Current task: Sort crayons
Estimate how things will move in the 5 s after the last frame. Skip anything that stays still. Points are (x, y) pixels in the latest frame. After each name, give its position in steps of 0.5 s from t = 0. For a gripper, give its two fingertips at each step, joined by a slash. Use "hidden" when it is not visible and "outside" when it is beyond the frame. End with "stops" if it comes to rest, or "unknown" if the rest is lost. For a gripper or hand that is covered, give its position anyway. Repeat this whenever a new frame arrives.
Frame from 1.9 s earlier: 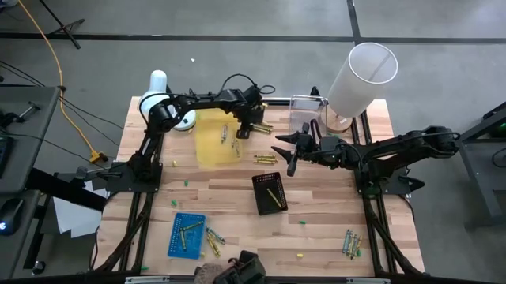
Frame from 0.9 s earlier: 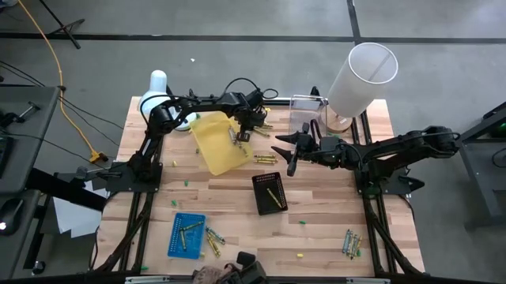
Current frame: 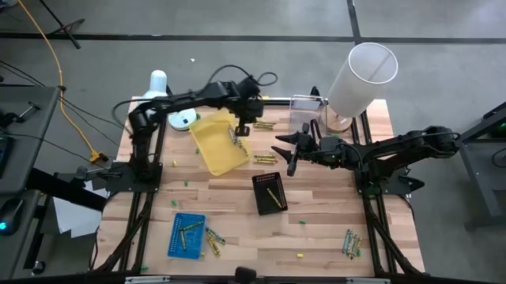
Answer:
green crayon: (255, 118) (241, 147) (220, 189) (199, 231) (190, 242) (189, 234) (192, 232) (198, 235) stops
robot's left gripper: (255, 121)/(255, 121) (239, 145)/(239, 145) (229, 169)/(229, 169) (194, 234)/(194, 234) (189, 235)/(189, 235) (181, 228)/(181, 228) (186, 224)/(184, 227) (218, 189)/(218, 196) (224, 112)/(224, 112) (228, 111)/(228, 111) (238, 103)/(238, 103)

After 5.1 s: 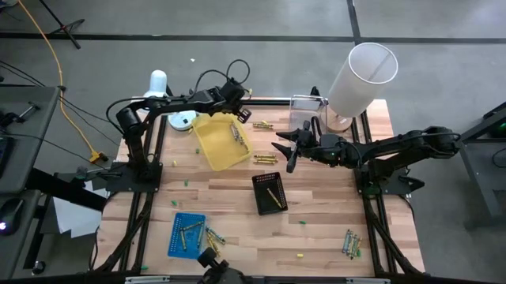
yellow plastic tray: (222, 139) (222, 139) (223, 136) (227, 130) (229, 127) (229, 127) (229, 127) (228, 128) (225, 131) stops
robot's left gripper: (240, 105)/(240, 105) (226, 110)/(226, 110) (229, 105)/(229, 105) (246, 107)/(246, 107) (238, 128)/(238, 128) (220, 144)/(220, 144) (209, 143)/(209, 143) (217, 148)/(217, 148) (213, 148)/(213, 148) (207, 145)/(207, 145) (229, 151)/(229, 151)

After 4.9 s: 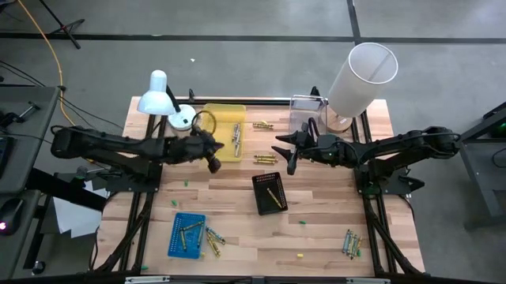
robot's left gripper: (224, 144)/(224, 144) (234, 157)/(234, 157) (234, 153)/(234, 156) (233, 150)/(235, 158) (231, 144)/(234, 151) stops
robot's right gripper: (272, 147)/(275, 138) (273, 150)/(276, 140) (283, 160)/(284, 151) (306, 208)/(312, 201) (340, 248)/(349, 244) (337, 242)/(346, 240) (338, 242)/(347, 240) (336, 241)/(344, 239) (337, 235)/(337, 235) (304, 203)/(304, 203) (292, 142)/(292, 142)

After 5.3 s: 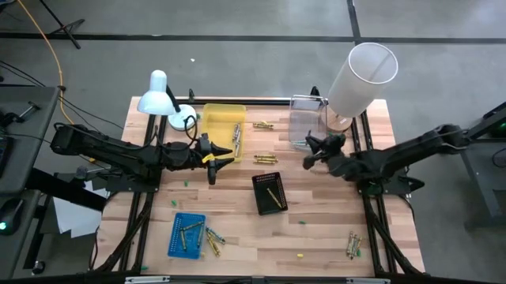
blue crayon: (308, 136) (311, 124) (308, 124) (301, 126) stops
robot's left gripper: (233, 151)/(235, 158) (234, 147)/(235, 155) (233, 146)/(235, 153) (233, 146)/(235, 153) (231, 148)/(234, 155) (232, 146)/(234, 153) (236, 158)/(236, 166) (239, 211)/(235, 220) (226, 224)/(224, 232) (221, 227)/(217, 235) (219, 230)/(215, 237)
robot's right gripper: (307, 136)/(307, 136) (311, 123)/(311, 123) (306, 124)/(307, 123) (301, 123)/(307, 121) (283, 143)/(287, 134) stops

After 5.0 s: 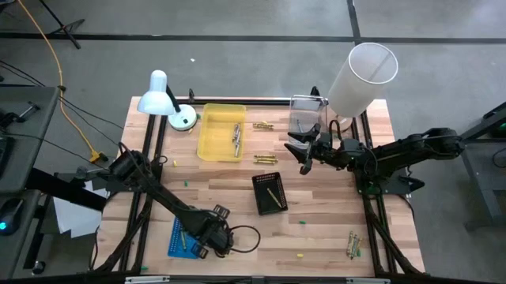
blue crayon: hidden hidden hidden hidden hidden hidden hidden (245, 166) (253, 159) stops
robot's left gripper: (219, 230)/(215, 237) (221, 230)/(217, 237) (220, 230)/(215, 237) (221, 228)/(217, 235) (223, 225)/(220, 233) (219, 222)/(216, 229) (223, 200)/(223, 200) (241, 157)/(241, 157) (254, 159)/(254, 159) stops
robot's right gripper: (284, 144)/(287, 134) (284, 144)/(287, 135) (284, 145)/(287, 135) (284, 144)/(287, 135) (283, 144)/(286, 135) (283, 145)/(286, 135) (283, 145)/(287, 135) (283, 150)/(285, 140) (263, 159)/(264, 148) (252, 159)/(253, 148) (252, 156)/(253, 152)

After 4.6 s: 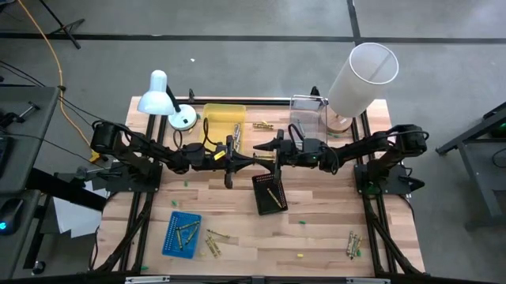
blue crayon: (255, 158) (255, 157) (255, 157) (255, 157) (255, 157) (255, 157) (255, 157) (263, 149) hidden hidden hidden
robot's left gripper: (255, 160)/(255, 161) (255, 159)/(255, 159) (255, 158)/(255, 159) (255, 159)/(255, 159) (261, 162)/(261, 162) (260, 160)/(260, 160) (260, 159)/(260, 161) (254, 154)/(255, 161) (240, 145)/(243, 152) stops
robot's right gripper: (252, 159)/(253, 148) (252, 156)/(253, 153) (252, 156)/(252, 155) (252, 159)/(252, 154) (252, 161)/(252, 156) (252, 161)/(252, 156) (252, 157)/(252, 157) (257, 153)/(257, 152) (295, 122)/(295, 122) (303, 124)/(303, 124) (298, 124)/(305, 122)

